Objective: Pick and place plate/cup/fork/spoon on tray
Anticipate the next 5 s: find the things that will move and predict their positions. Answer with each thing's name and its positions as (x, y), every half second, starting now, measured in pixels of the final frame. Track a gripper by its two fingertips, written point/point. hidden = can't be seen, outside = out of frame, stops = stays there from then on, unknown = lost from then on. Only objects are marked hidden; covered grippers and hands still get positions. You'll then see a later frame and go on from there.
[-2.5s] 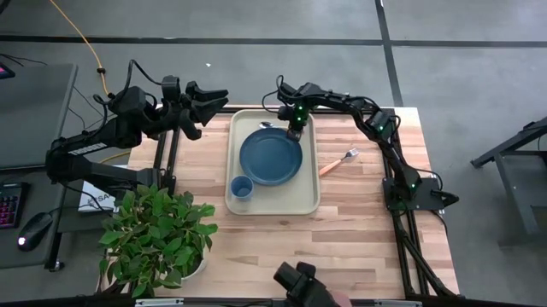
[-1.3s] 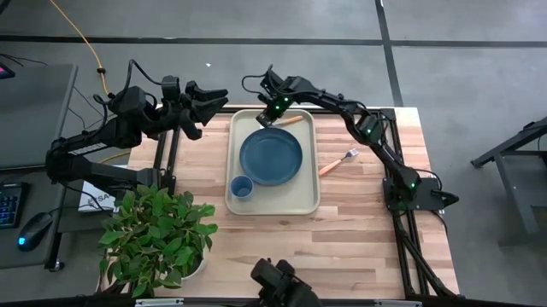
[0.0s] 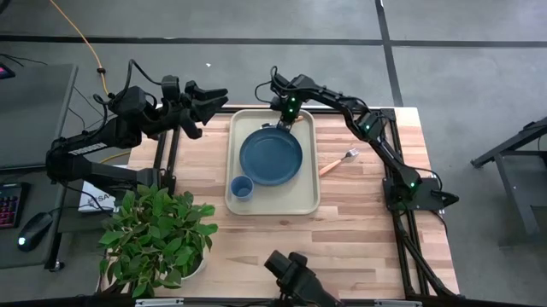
fork with pink handle: (338, 162) (338, 162) (338, 162) (338, 162) (338, 162) (338, 162) (338, 162) (339, 163) (341, 162) (337, 139) (312, 114)
robot's left gripper: (227, 91)/(227, 97) (226, 90)/(227, 96) (226, 90)/(227, 96) (227, 90)/(227, 97) (227, 91)/(227, 97) (229, 96)/(228, 103) (229, 96)/(228, 103) (229, 95)/(228, 102) (229, 95)/(228, 102) (229, 95)/(229, 102) (253, 105)/(253, 112)
robot's right gripper: (284, 126)/(284, 126) (282, 124)/(282, 124) (276, 122)/(276, 122) (286, 110)/(286, 110) (316, 141)/(316, 141) (331, 149)/(331, 149) (345, 158)/(350, 163) (342, 155)/(348, 162) (348, 156)/(349, 157) (344, 129)/(344, 129) (311, 103)/(311, 103)

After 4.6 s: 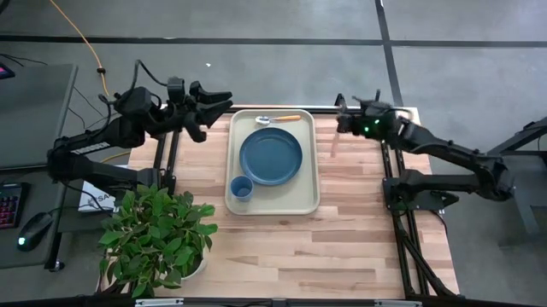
fork with pink handle: (337, 135) (306, 108) (287, 104) (268, 99) (250, 95) (258, 97) (266, 100) (270, 107) (274, 114) (264, 120) (264, 117)
robot's left gripper: (231, 94)/(232, 101) (257, 108)/(257, 115) (274, 123)/(275, 133) (276, 127)/(276, 129) (255, 113)/(255, 114) (250, 116)/(251, 117) (256, 116)/(257, 116) (258, 116)/(259, 117) (250, 114)/(256, 122) (265, 123)/(266, 128) (268, 130)/(268, 132)
robot's right gripper: (337, 119)/(337, 119) (302, 100)/(302, 100) (268, 104)/(268, 104) (266, 100)/(266, 100) (277, 94)/(278, 91) (266, 91)/(275, 87) (270, 87)/(280, 86) (275, 86)/(278, 86) (285, 86)/(285, 86) (272, 95)/(272, 95) (273, 92)/(273, 92)

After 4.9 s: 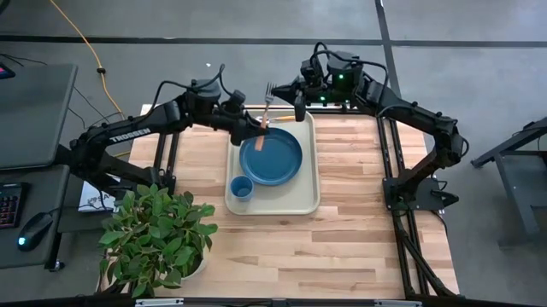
fork with pink handle: (265, 117) (262, 117) (251, 113) (262, 119) (267, 121) (282, 113) (294, 108) (286, 120) (287, 122) (288, 125) (288, 127)
robot's left gripper: (268, 129)/(269, 132) (262, 127)/(262, 127) (252, 122)/(252, 123) (268, 126)/(268, 126) (272, 130)/(273, 130) (263, 127)/(268, 130) (226, 103)/(229, 107) (223, 102)/(225, 106) stops
robot's right gripper: (272, 92)/(272, 92) (275, 94)/(275, 93) (281, 112)/(287, 105) (260, 110)/(268, 105) (260, 114)/(266, 111) (276, 110)/(276, 110) (280, 105)/(280, 105) (274, 127)/(274, 127) (276, 124)/(276, 124) (277, 128)/(277, 128) (279, 128)/(279, 128)

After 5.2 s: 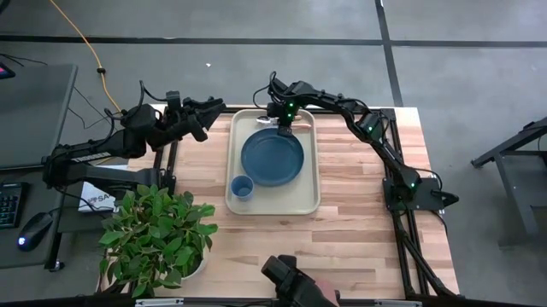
robot's left gripper: (222, 101)/(225, 104) (222, 101)/(225, 105) (223, 101)/(225, 105) (223, 101)/(225, 105) (222, 101)/(225, 105) (223, 101)/(225, 105) (223, 101)/(225, 105) (223, 101)/(225, 105) (222, 100)/(225, 105) (223, 101)/(226, 106) (228, 126)/(228, 134)
robot's right gripper: (279, 128)/(279, 127) (278, 126)/(279, 120) (279, 123)/(280, 118) (282, 119)/(282, 119) (271, 120)/(271, 120) (273, 124)/(273, 124) (274, 122)/(274, 122) (278, 113)/(278, 113) (295, 105)/(295, 105) (302, 130)/(302, 130) (300, 145)/(300, 145)

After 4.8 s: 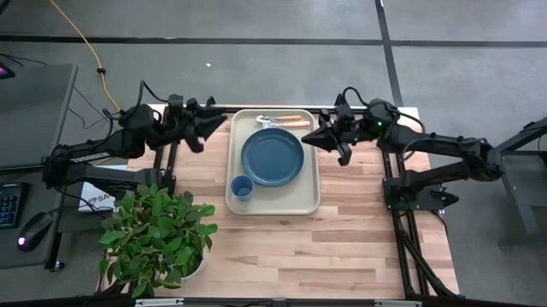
robot's left gripper: (226, 108)/(227, 115) (221, 153)/(220, 155) (201, 165)/(201, 165) (209, 183)/(209, 183) stops
robot's right gripper: (303, 140)/(303, 140) (300, 152)/(300, 152) (300, 155)/(300, 155) (316, 160)/(316, 160) (344, 166)/(344, 166) (350, 181)/(350, 181) (343, 188)/(343, 188) stops

